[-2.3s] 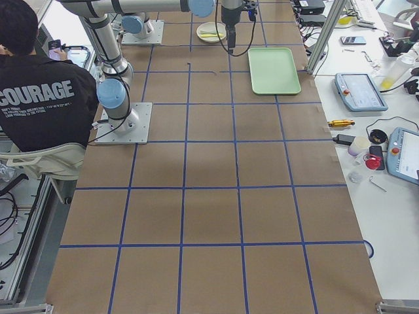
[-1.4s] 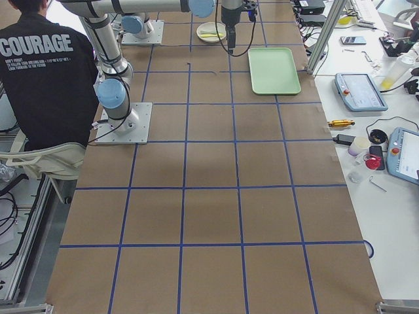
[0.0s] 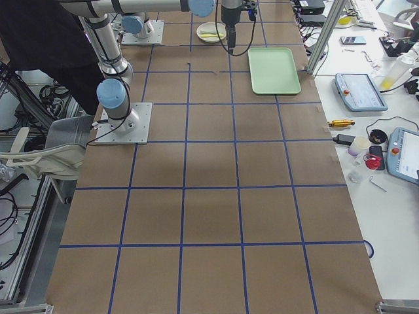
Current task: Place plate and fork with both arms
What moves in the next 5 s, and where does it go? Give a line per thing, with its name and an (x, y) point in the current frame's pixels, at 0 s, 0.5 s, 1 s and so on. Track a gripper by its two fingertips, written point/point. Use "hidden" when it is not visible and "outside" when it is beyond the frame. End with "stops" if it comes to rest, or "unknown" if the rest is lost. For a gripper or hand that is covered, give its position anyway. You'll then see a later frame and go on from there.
white round plate: (211, 32) (211, 32) (211, 32) (211, 32) (211, 32) (212, 32) (219, 31) (228, 31) (246, 41) (264, 50) (272, 59)
yellow fork: (211, 35) (211, 35) (211, 35) (211, 35) (211, 35) (212, 35) (219, 34) (227, 34) (245, 44) (263, 53) (271, 62)
pale green spoon: (210, 31) (210, 31) (210, 31) (210, 31) (210, 31) (210, 31) (218, 30) (226, 30) (243, 40) (261, 49) (269, 58)
right gripper: outside outside outside outside (211, 24)/(211, 21) (211, 25)/(211, 23) (218, 24)/(218, 21) (226, 23)/(226, 21) (244, 32)/(244, 30) (262, 41)/(262, 39) (269, 49)/(269, 47)

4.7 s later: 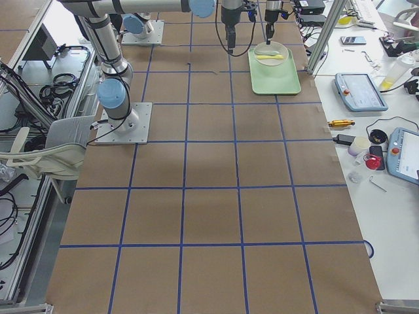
white round plate: (271, 54) (273, 62) (274, 67) stops
yellow fork: (270, 57) (272, 65) (273, 71) stops
pale green spoon: (268, 53) (270, 61) (271, 66) stops
left gripper: (231, 54)/(231, 50) (231, 54)/(231, 50) (231, 54)/(231, 50) (231, 54)/(231, 50) (231, 54)/(231, 50) (231, 54)/(231, 50) (232, 54)/(232, 50) (238, 56)/(238, 52) (254, 62)/(254, 58) (271, 67)/(271, 64) (271, 70)/(271, 66)
right gripper: (268, 44)/(268, 42) (270, 52)/(270, 50) (268, 54)/(268, 51) (262, 43)/(262, 39) outside outside outside outside outside outside outside

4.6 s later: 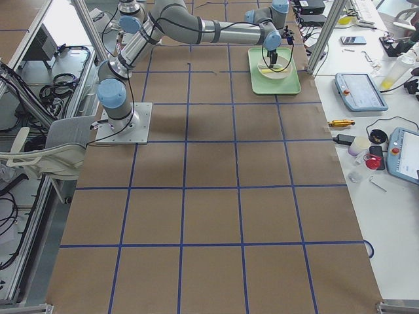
yellow fork: (273, 71) (273, 71) (273, 71) (273, 71) (276, 69) (277, 73) (275, 86) stops
left gripper: (272, 68)/(272, 64) (271, 70)/(271, 66) (269, 71)/(269, 68) (267, 73)/(267, 70) (270, 71)/(270, 69) (271, 75)/(271, 73) (267, 87)/(267, 84) (263, 78)/(263, 75) (259, 70)/(259, 66) (242, 61)/(242, 57) (228, 54)/(228, 51)

